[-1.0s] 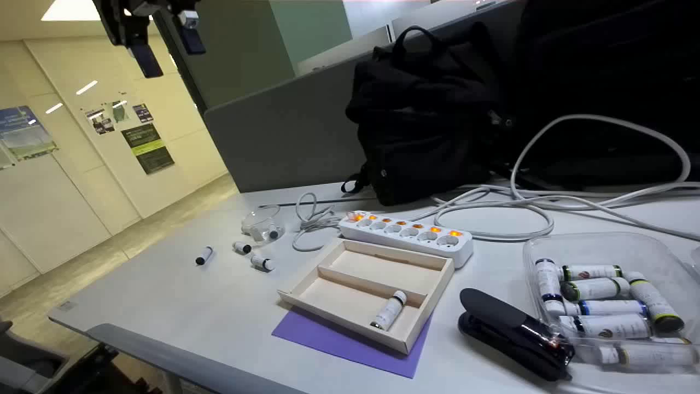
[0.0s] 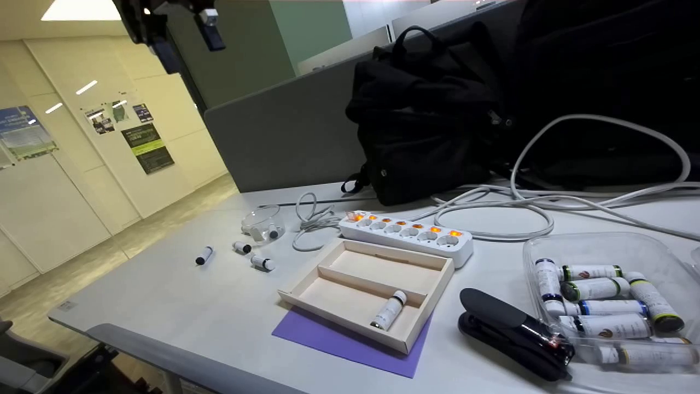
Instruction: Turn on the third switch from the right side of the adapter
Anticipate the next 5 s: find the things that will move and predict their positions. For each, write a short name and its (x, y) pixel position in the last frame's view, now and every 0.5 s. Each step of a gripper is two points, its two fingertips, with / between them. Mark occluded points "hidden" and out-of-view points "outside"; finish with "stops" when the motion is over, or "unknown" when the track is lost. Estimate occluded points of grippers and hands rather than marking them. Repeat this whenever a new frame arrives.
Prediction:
black two-finger robot gripper: (176, 71)/(218, 49) (273, 97)/(317, 82) (314, 128)/(361, 113) (354, 141)/(378, 133) (406, 193)/(412, 191) (409, 211)/(414, 210) (413, 222)/(418, 221) (415, 225)/(420, 224) (422, 223)/(427, 222) (420, 222)/(424, 220) (416, 222)/(421, 221)

